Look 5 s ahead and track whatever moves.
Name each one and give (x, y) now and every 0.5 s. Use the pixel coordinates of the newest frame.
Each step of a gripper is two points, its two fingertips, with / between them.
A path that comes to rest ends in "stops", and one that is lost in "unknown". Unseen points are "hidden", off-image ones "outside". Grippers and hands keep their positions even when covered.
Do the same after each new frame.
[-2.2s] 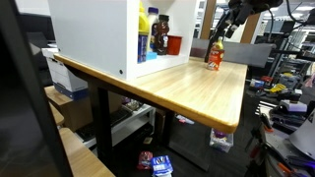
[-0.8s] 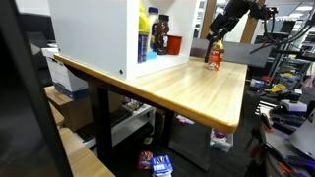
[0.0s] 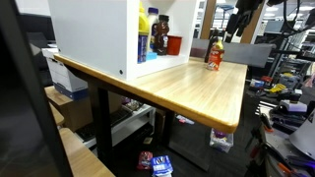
red can: (215, 59) (215, 59) (215, 59) (215, 59) (216, 60) (217, 60) (220, 59) (221, 57) (220, 55) (218, 54) (216, 55)
gripper: (238, 36)/(228, 42) (232, 38)/(227, 39) (226, 50)/(221, 51) (219, 55)/(213, 55) (217, 57)/(213, 57) (216, 56)/(217, 57) (218, 56)/(223, 57) (218, 55)/(226, 57) (216, 50)/(226, 52) (214, 51)/(225, 52) (212, 52)/(223, 54)

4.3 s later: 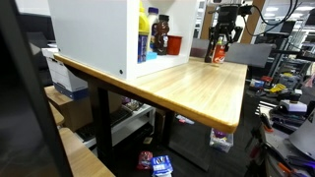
red can: (219, 54) (217, 54) (214, 55) stops
gripper: (215, 51)/(225, 52) (213, 52)/(223, 53) (210, 53)/(220, 54) (207, 51)/(221, 54) (216, 40)/(233, 40) (230, 34)/(247, 31) (228, 39)/(238, 36) (225, 42)/(223, 38) (227, 41)/(214, 33) (228, 25)/(209, 9) (227, 26)/(209, 10)

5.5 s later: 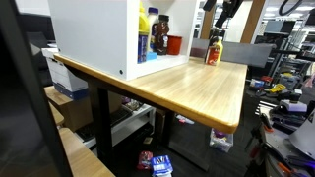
gripper: (217, 27)/(207, 12) (209, 32)/(202, 22) (197, 32)/(188, 21) (187, 26)/(176, 15) (184, 24)/(172, 16) (181, 25)/(168, 16) (177, 26)/(164, 16) (175, 28)/(163, 20) (173, 28)/(162, 21) (169, 26)/(158, 19) (167, 26)/(157, 19)

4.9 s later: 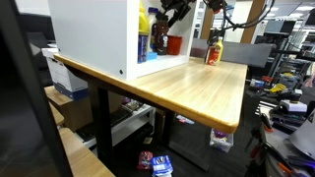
brown honey bear bottle: (161, 35) (160, 35) (161, 35) (161, 35) (161, 35) (162, 36) (165, 36) (177, 36) (189, 36) (199, 38) (203, 42)
gripper: (168, 26)/(158, 19) (166, 24)/(156, 18) (171, 28)/(160, 25) (171, 27)/(159, 23) (169, 29)/(159, 26) (166, 28)/(158, 26) (169, 29)/(162, 26) (181, 29)/(174, 25) (192, 27)/(186, 23) (202, 31)/(198, 28) (206, 36)/(203, 34)

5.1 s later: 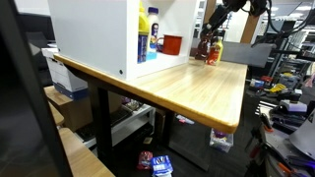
brown honey bear bottle: (204, 43) (204, 44) (208, 47) (209, 49) (212, 50) stops
gripper: (206, 36)/(204, 35) (206, 37)/(205, 35) (209, 42)/(207, 40) (211, 42)/(208, 42) (213, 41)/(208, 39) (215, 37)/(210, 33) (226, 24)/(223, 17) (237, 11)/(236, 3) (246, 16)/(254, 6) (250, 19)/(267, 13) (239, 21)/(251, 15)

